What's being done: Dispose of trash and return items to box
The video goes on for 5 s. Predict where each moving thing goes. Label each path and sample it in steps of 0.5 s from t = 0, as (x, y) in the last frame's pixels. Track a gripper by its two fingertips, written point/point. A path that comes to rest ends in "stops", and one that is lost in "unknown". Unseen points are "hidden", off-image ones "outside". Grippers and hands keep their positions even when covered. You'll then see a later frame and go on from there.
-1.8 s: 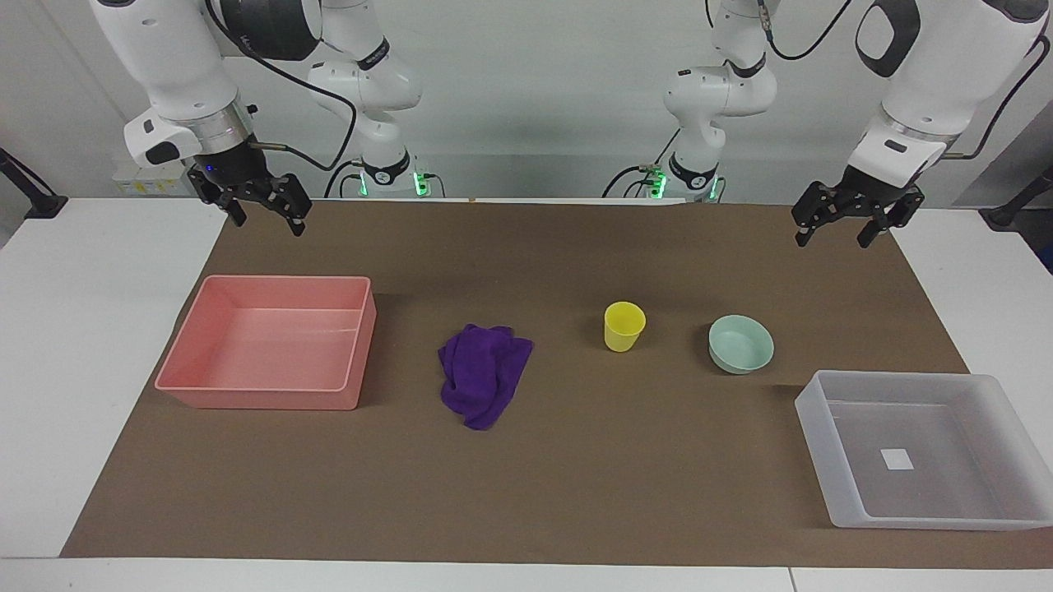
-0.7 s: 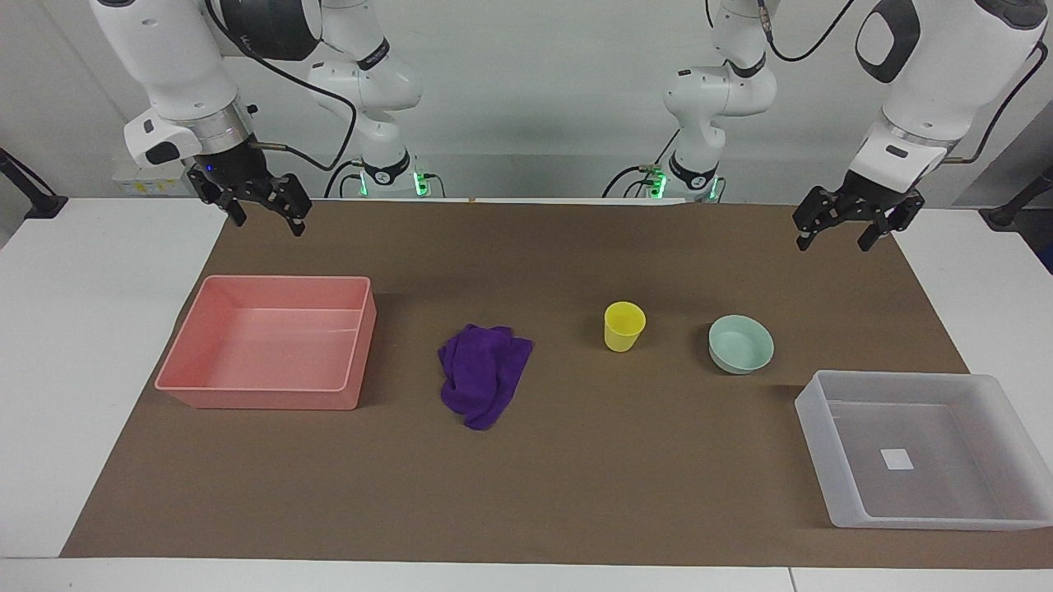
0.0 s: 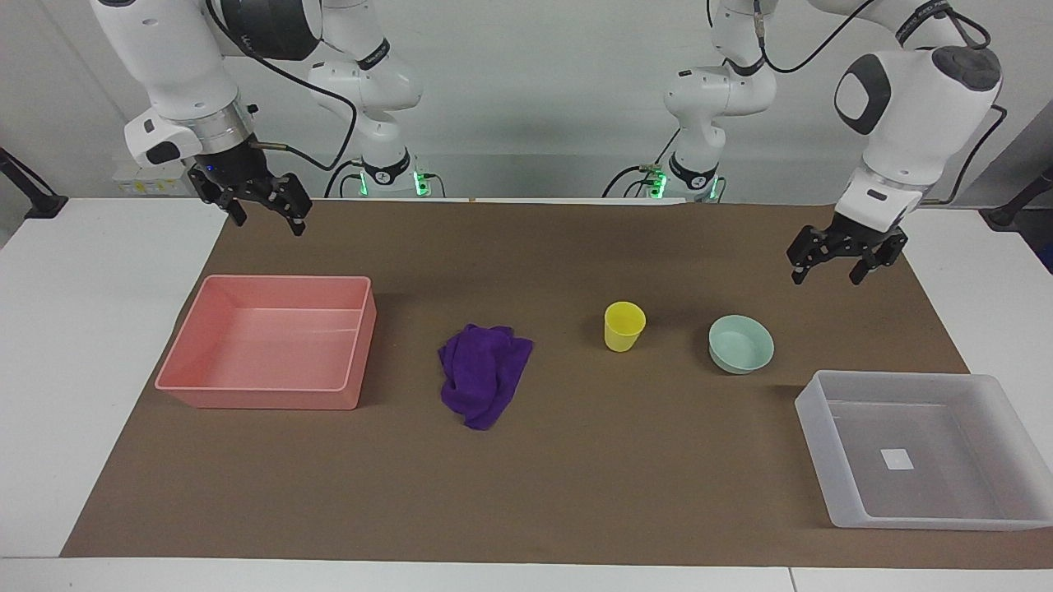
pale green bowl: (740, 344) (740, 344) (740, 344) (746, 345) (787, 347) (861, 388) (917, 445) (912, 458) (889, 454) stops
robot's left gripper: (801, 280)/(854, 279) (765, 324)/(812, 324) (746, 344)/(786, 344) (759, 348)/(769, 348) (819, 341)/(820, 341) (909, 377)/(910, 376) (947, 444)/(948, 444) (945, 453)/(946, 453) (920, 447)/(925, 446) (916, 435)/(961, 428) (880, 349)/(939, 349)
robot's right gripper: (244, 222)/(298, 231) (244, 222)/(298, 231) (244, 222)/(298, 231) (244, 222)/(298, 231) (244, 222)/(298, 231) (244, 222)/(298, 231) (247, 223)/(301, 232) (303, 262)/(355, 267) (399, 305)/(448, 310) (459, 343)/(506, 344) (460, 360)/(505, 359)

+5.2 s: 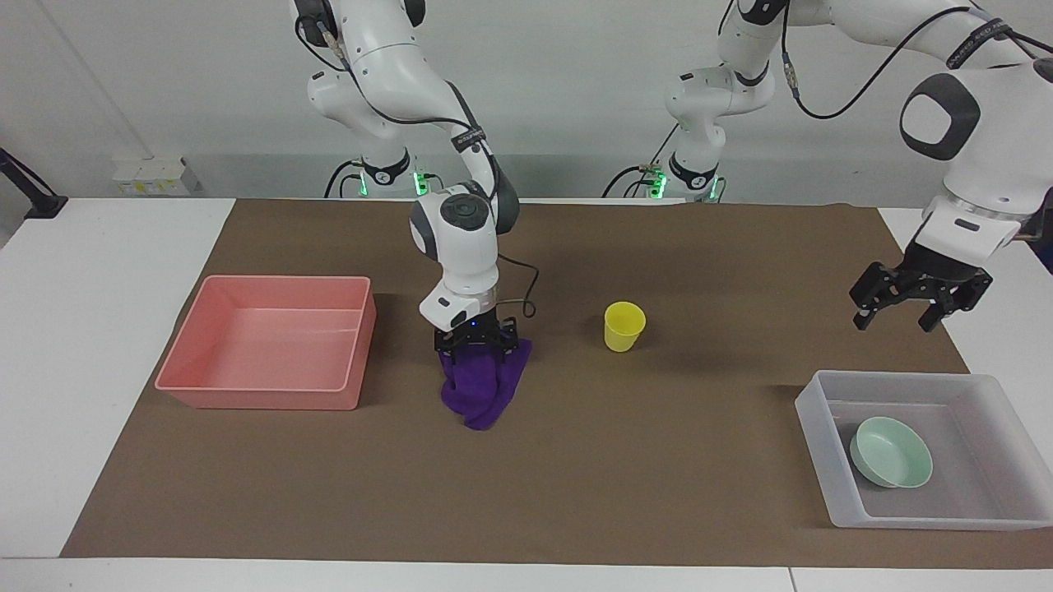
purple cloth: (484, 375) (482, 378) (476, 372) (463, 344) (429, 313) (354, 297) (292, 301) (287, 326) (297, 342) stops
yellow cup: (624, 326) (624, 326) (624, 326) (624, 326) (624, 326) (624, 326) (624, 326) (624, 326) (624, 326) (625, 327) (681, 333)
robot's left gripper: (864, 326)/(925, 327) (849, 295)/(911, 298) (832, 271)/(896, 276) (826, 254)/(890, 259) (820, 259)/(882, 263) (722, 281)/(779, 286) (641, 309)/(690, 314) (635, 324)/(680, 329) (620, 328)/(660, 333) (636, 333)/(639, 333) (688, 335)/(690, 335)
robot's right gripper: (455, 362)/(501, 360) (464, 365)/(490, 364) (472, 350)/(474, 350) (456, 317)/(458, 318) (426, 285)/(429, 285) (341, 269)/(344, 269) (267, 275)/(270, 275) (271, 306)/(274, 306) (283, 325)/(286, 325) (277, 339)/(294, 338) (256, 328)/(306, 329)

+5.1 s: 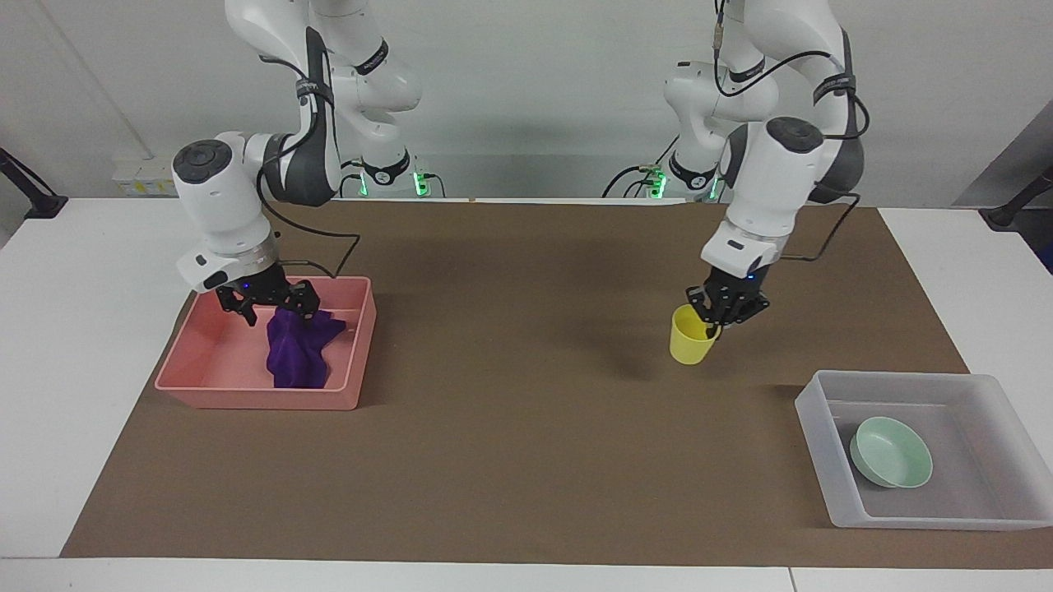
yellow cup: (693, 334) (820, 366) (894, 391) (900, 416) (890, 432) stops
robot's left gripper: (710, 338)/(712, 338) (844, 367)/(846, 367) (917, 392)/(919, 391) (917, 421)/(918, 421) (907, 431)/(909, 431) (895, 429)/(925, 427) (861, 363)/(915, 368) (801, 298)/(857, 304) (812, 265)/(872, 270) (813, 250)/(873, 254) (812, 249)/(871, 253)
robot's right gripper: (255, 323)/(306, 324) (262, 284)/(314, 291) (234, 238)/(290, 247) (205, 200)/(262, 211) stops

